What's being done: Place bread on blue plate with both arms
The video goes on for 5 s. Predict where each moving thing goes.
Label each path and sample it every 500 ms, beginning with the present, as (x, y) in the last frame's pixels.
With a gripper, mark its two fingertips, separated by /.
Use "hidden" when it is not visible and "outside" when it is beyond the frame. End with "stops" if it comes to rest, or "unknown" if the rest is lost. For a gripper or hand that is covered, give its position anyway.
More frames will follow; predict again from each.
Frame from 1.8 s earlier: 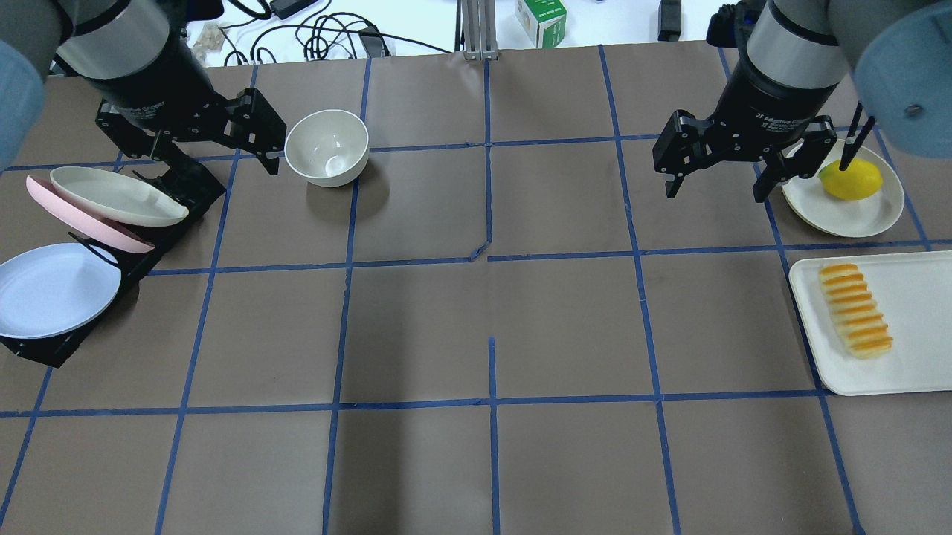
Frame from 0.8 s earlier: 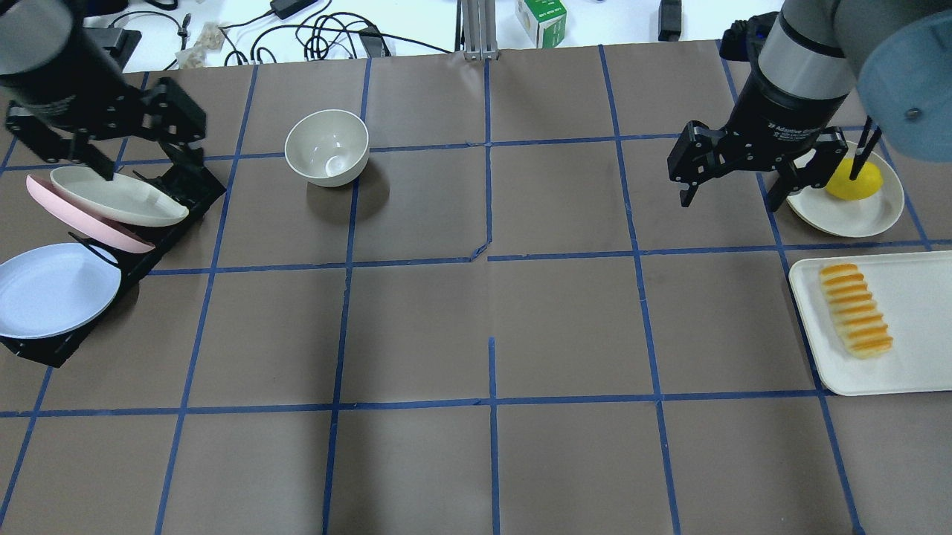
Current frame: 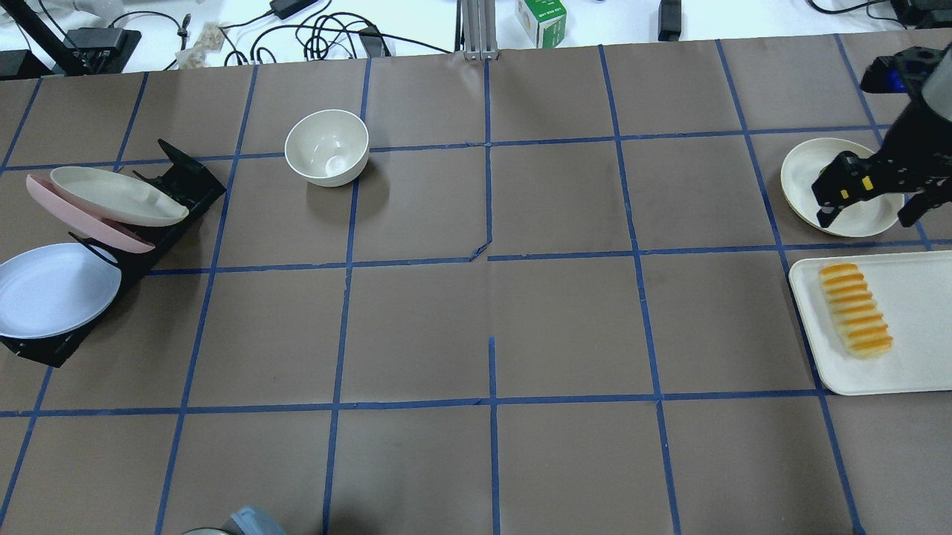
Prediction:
blue plate: (52, 290) (52, 290) (52, 290) (52, 290) (52, 290) (52, 289) (47, 290) (26, 301) (62, 302) (220, 265) (379, 227)
ridged golden bread: (855, 309) (855, 309) (855, 309) (855, 309) (856, 308) (862, 300) (866, 282) (841, 225) (790, 190) (774, 190) (758, 190)
robot's left gripper: outside outside outside outside outside/(2, 313) outside outside outside outside (145, 302)/(145, 302) (327, 247)/(327, 247)
robot's right gripper: (830, 226)/(904, 224) (840, 255)/(902, 241) (845, 279)/(904, 276) (831, 296)/(891, 300) (826, 311)/(885, 314) (843, 311)/(872, 312) (864, 283)/(876, 284) (845, 224)/(853, 224) (776, 191)/(785, 191) (756, 193)/(765, 193) (750, 194)/(758, 194)

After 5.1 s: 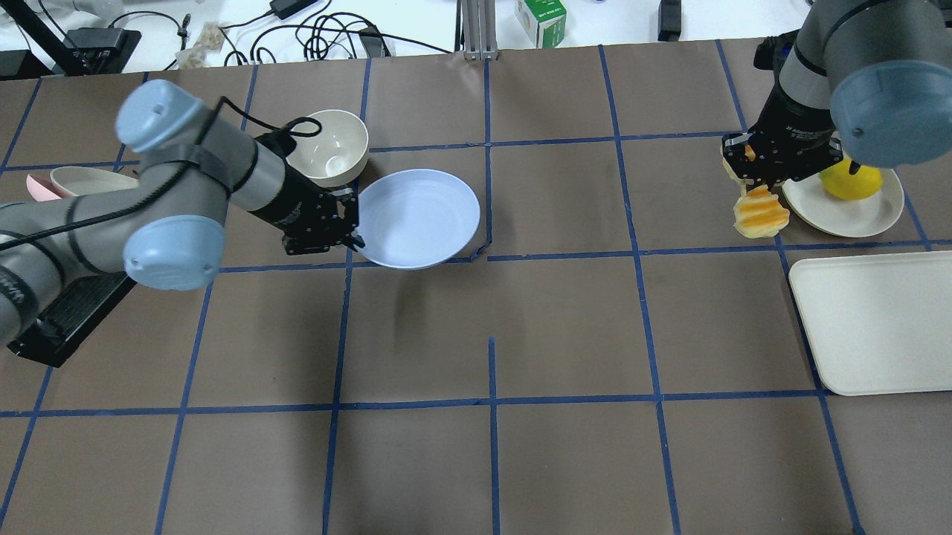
blue plate: (416, 218) (444, 241) (471, 264) (485, 275) stops
ridged golden bread: (754, 190) (746, 191) (739, 191) (667, 203) (553, 235) (496, 259) (481, 270) (485, 270) stops
robot's left gripper: (358, 247)/(358, 247) (424, 282)/(424, 282) (429, 285)/(441, 278) (372, 231)/(419, 208) (269, 179)/(336, 170) (218, 164)/(294, 166) stops
robot's right gripper: (749, 194)/(758, 194) (748, 196)/(756, 196) (737, 196)/(745, 197) (655, 200)/(663, 201) (543, 230)/(549, 230) (492, 254)/(498, 255) (476, 272)/(482, 273) (465, 272)/(492, 276) (452, 258)/(505, 267) (459, 237)/(514, 248) (539, 193)/(602, 194)

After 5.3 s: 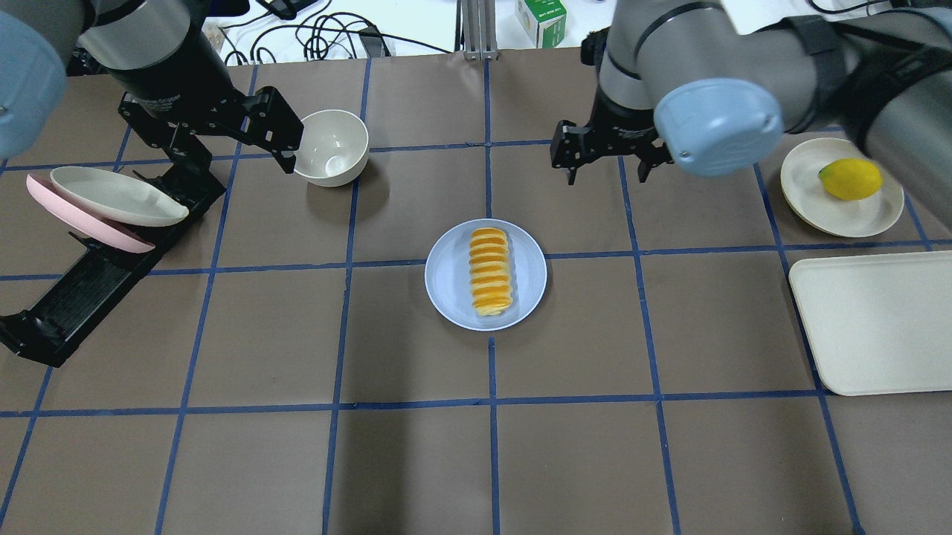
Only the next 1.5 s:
robot's right gripper: (604, 173)/(671, 171) (678, 163)/(754, 166) (670, 168)/(750, 169) (660, 174)/(739, 173)

